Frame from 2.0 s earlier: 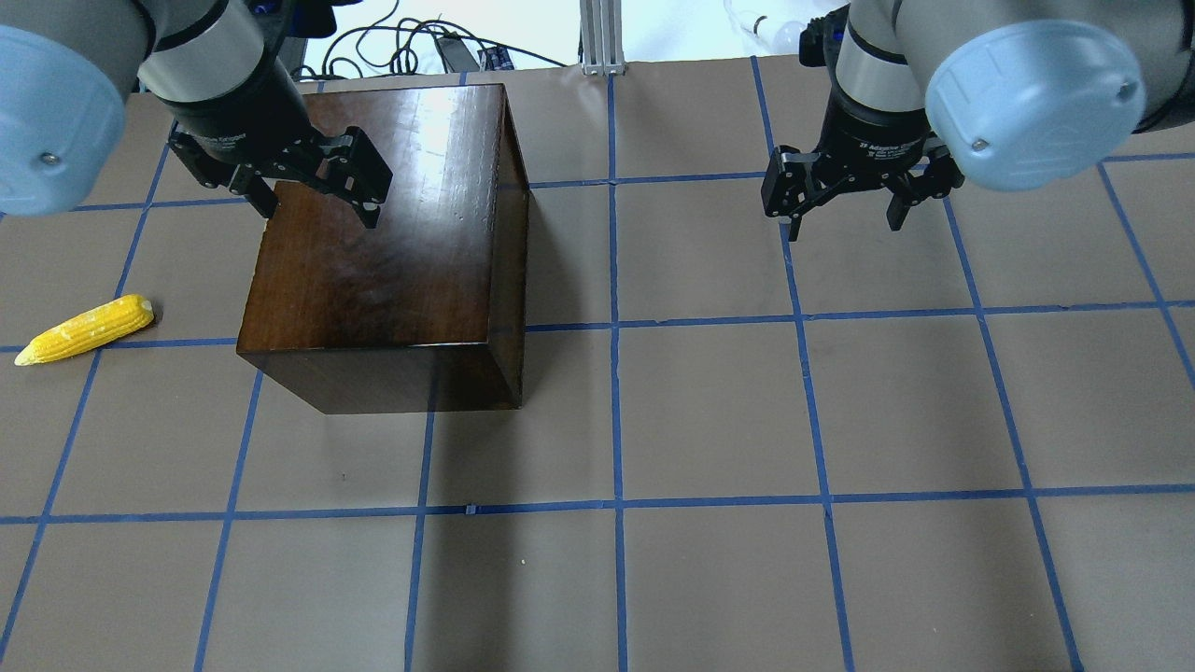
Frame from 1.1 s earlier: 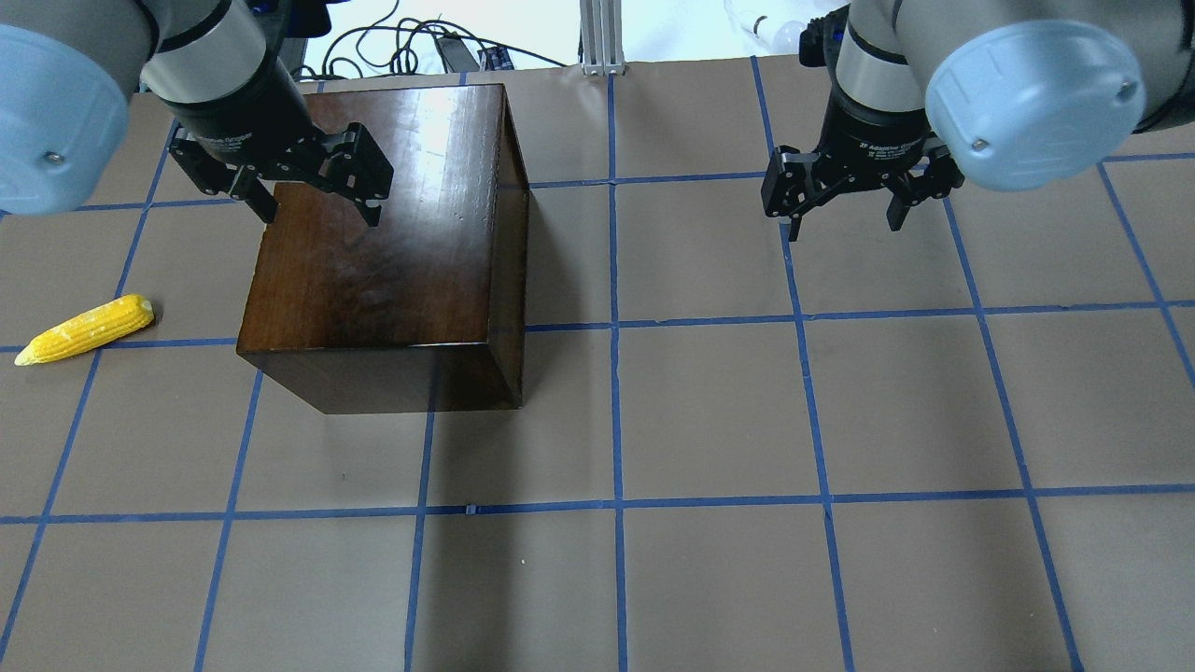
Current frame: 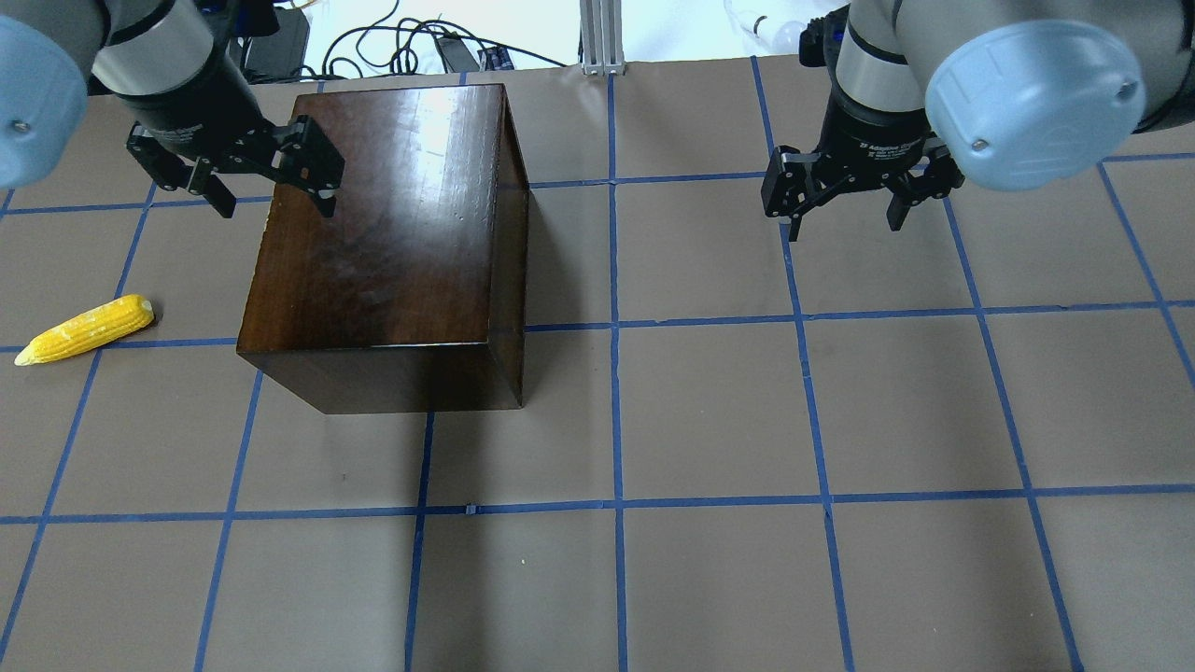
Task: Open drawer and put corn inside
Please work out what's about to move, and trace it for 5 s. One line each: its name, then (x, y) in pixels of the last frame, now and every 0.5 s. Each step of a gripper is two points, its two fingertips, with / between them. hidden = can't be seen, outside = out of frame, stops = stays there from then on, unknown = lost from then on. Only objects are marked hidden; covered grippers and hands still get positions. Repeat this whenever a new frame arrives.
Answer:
robot's left gripper: (235, 211)/(326, 210) (157, 225)/(240, 223) (136, 241)/(210, 237) (168, 252)/(231, 242) (196, 250)/(252, 236) (208, 250)/(262, 235) (219, 252)/(271, 236) (224, 254)/(275, 239) (227, 257)/(277, 243) stops

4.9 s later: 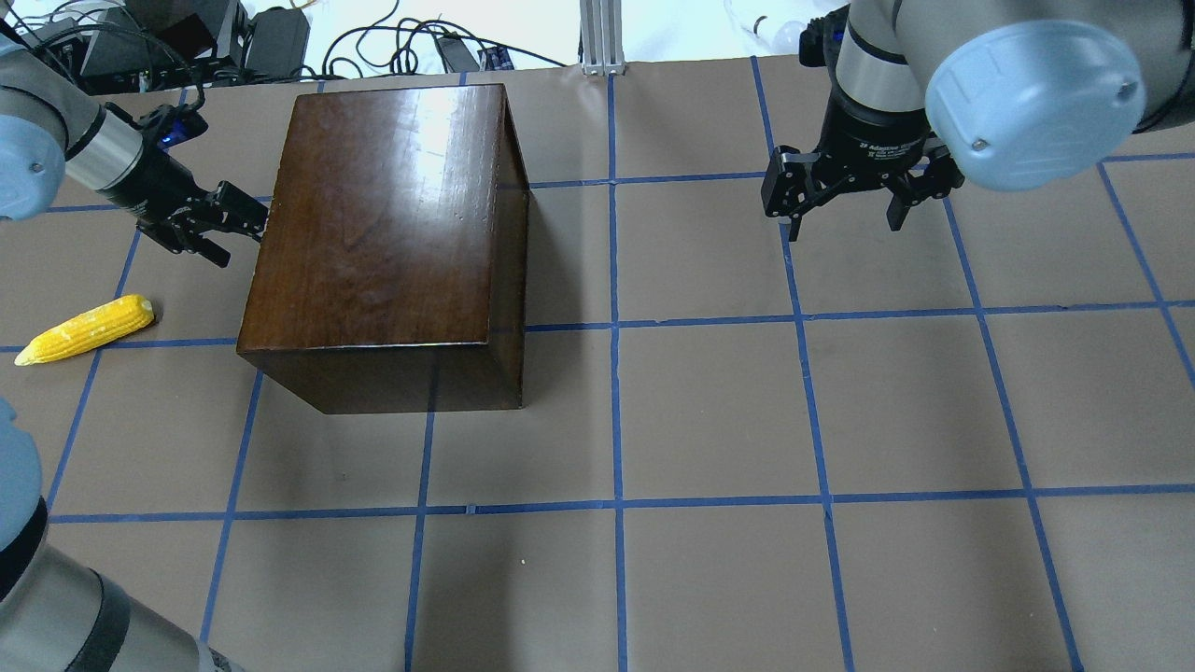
wooden drawer with pale interior: hidden (311, 245) (297, 247) (281, 247) (265, 248) (255, 250) (246, 250) (236, 252) (229, 253) stops
robot's left gripper: (232, 262)/(281, 248) (224, 261)/(273, 247) (211, 261)/(260, 246) (194, 263)/(243, 247) (172, 267)/(221, 251) (165, 270)/(214, 255) (153, 270)/(204, 255) (138, 273)/(190, 259) (125, 274)/(180, 262) (117, 274)/(174, 262) (112, 270)/(169, 259)

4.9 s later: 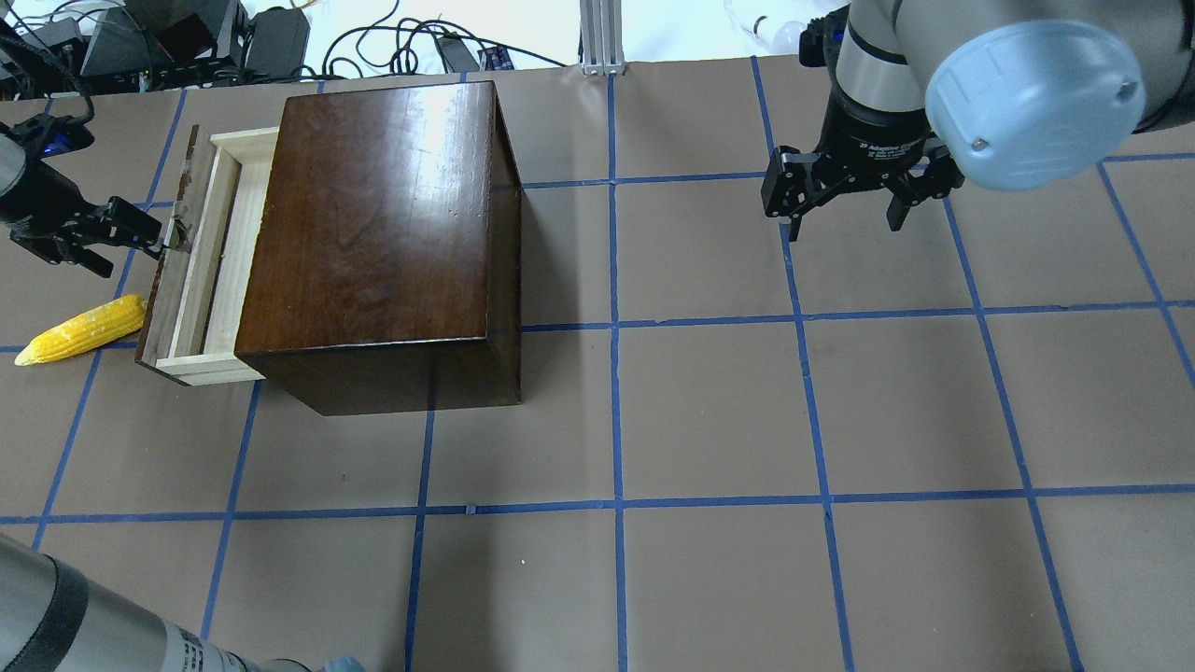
yellow corn cob: (86, 329) (86, 329) (86, 329) (86, 329) (86, 329) (86, 329) (87, 331) (88, 332) (81, 317) (65, 270) (47, 206)
robot's left gripper: (114, 272)/(171, 260) (92, 259)/(152, 248) (44, 258)/(100, 272) (46, 271)/(86, 304) (54, 304)/(87, 337) (65, 315)/(97, 347) (74, 319)/(103, 350) (88, 331)/(102, 345) (86, 324)/(95, 334) (54, 270)/(66, 281) (37, 204)/(53, 213)

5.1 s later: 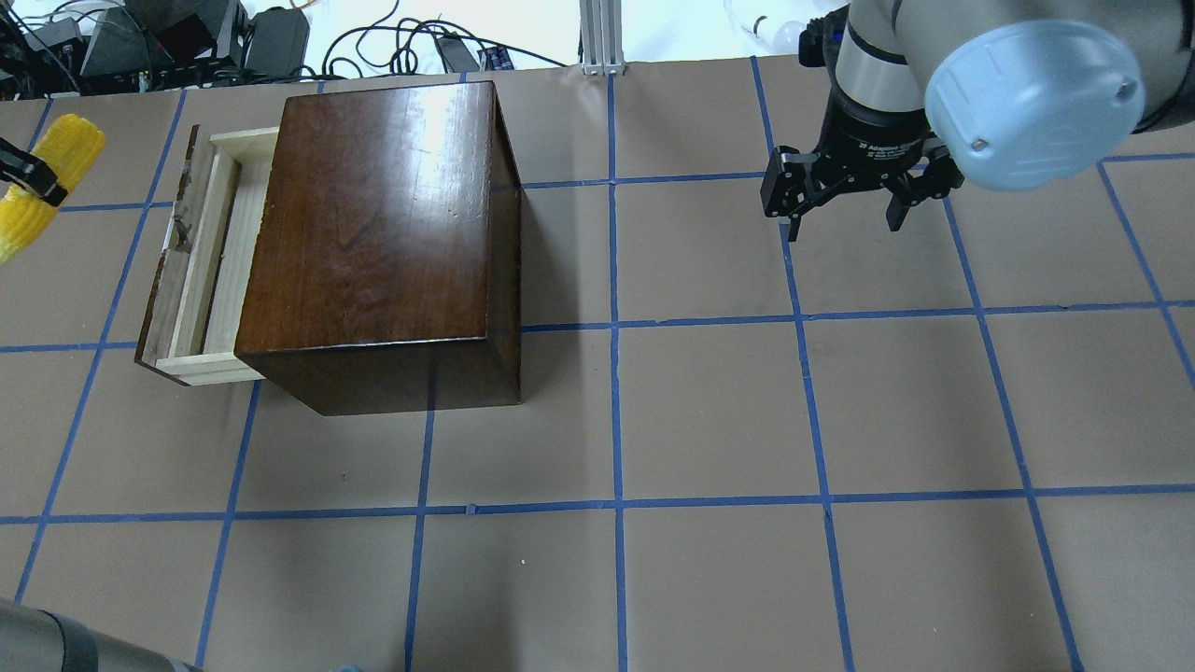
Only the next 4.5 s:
yellow corn cob: (41, 187) (99, 187) (167, 200) (194, 219) (208, 235) (214, 244) (220, 259) (226, 274) stops
robot's left gripper: (44, 192)/(61, 200) (100, 192)/(121, 194) (169, 208)/(190, 205) (193, 227)/(213, 224) (207, 241)/(226, 239) (211, 248)/(232, 247) (169, 232)/(240, 227) (151, 205)/(234, 199) (233, 196)/(326, 192) (274, 218)/(371, 218)

